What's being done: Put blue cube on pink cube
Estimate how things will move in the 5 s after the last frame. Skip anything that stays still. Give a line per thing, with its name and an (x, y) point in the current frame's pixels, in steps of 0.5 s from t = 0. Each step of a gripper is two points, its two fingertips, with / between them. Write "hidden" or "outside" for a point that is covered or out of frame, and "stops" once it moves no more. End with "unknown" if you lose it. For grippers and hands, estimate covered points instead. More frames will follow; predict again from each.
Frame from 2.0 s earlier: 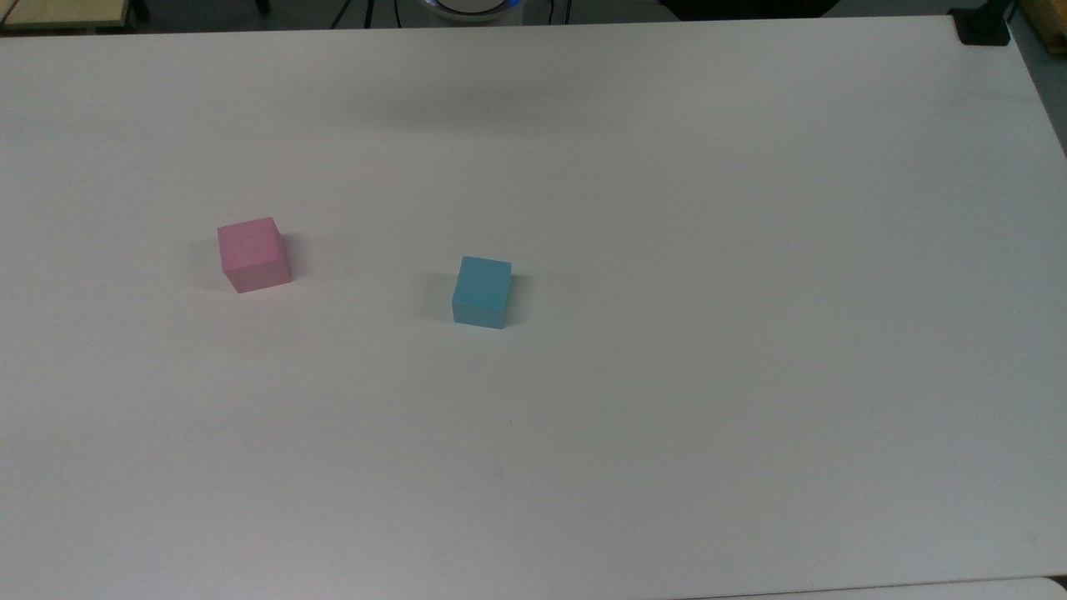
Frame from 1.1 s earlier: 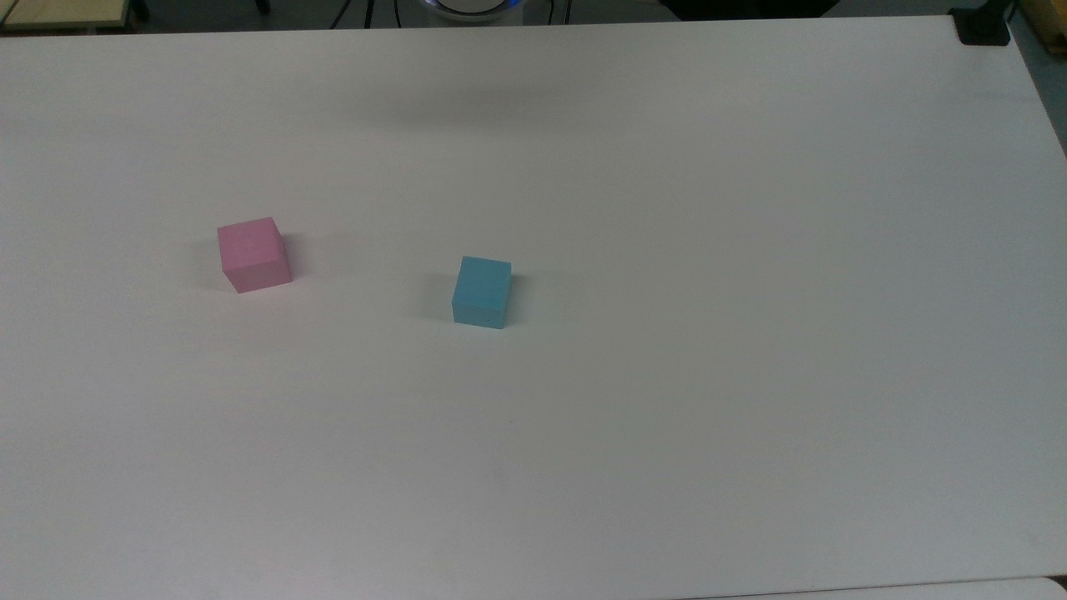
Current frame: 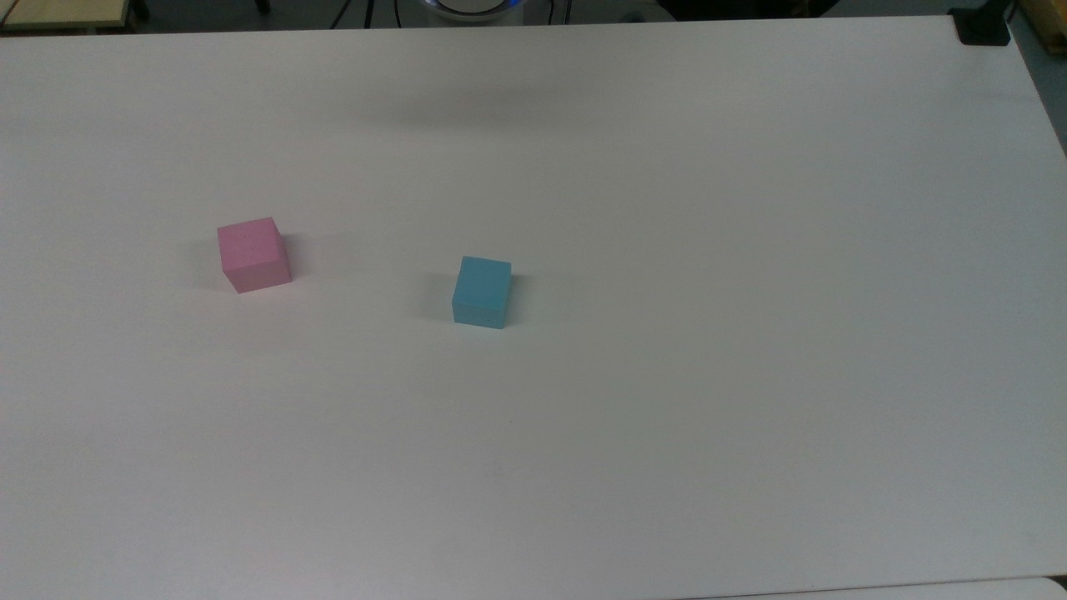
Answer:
black two-finger gripper: outside outside outside outside outside (291, 50)/(391, 52) (361, 152)/(454, 153) (426, 220)/(510, 230) (440, 261)/(520, 275) (446, 276)/(521, 294) (458, 289)/(513, 302)

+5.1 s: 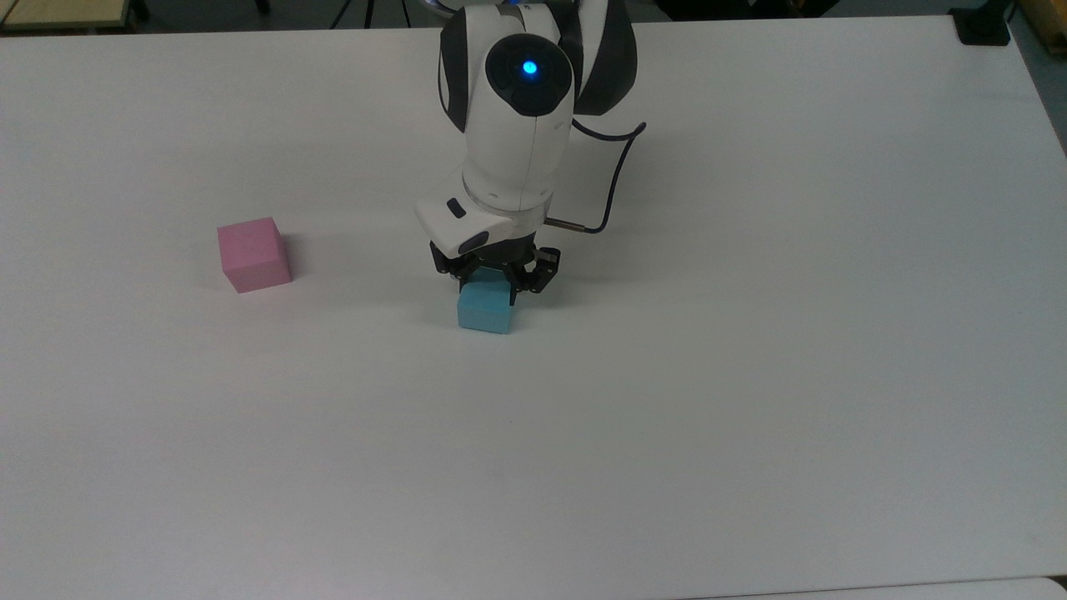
blue cube: (487, 298) (430, 244) (349, 180) (264, 142) (197, 125) (173, 152) (195, 190) (213, 213) (232, 222) (240, 226) (240, 227)
black two-finger gripper: (460, 292)/(512, 303) (403, 241)/(458, 249) (319, 181)/(380, 182) (232, 146)/(296, 141) (163, 131)/(230, 125) (138, 156)/(206, 150) (162, 193)/(227, 187) (181, 216)/(243, 212) (199, 225)/(261, 221) (186, 225)/(274, 217) (155, 138)/(250, 138)

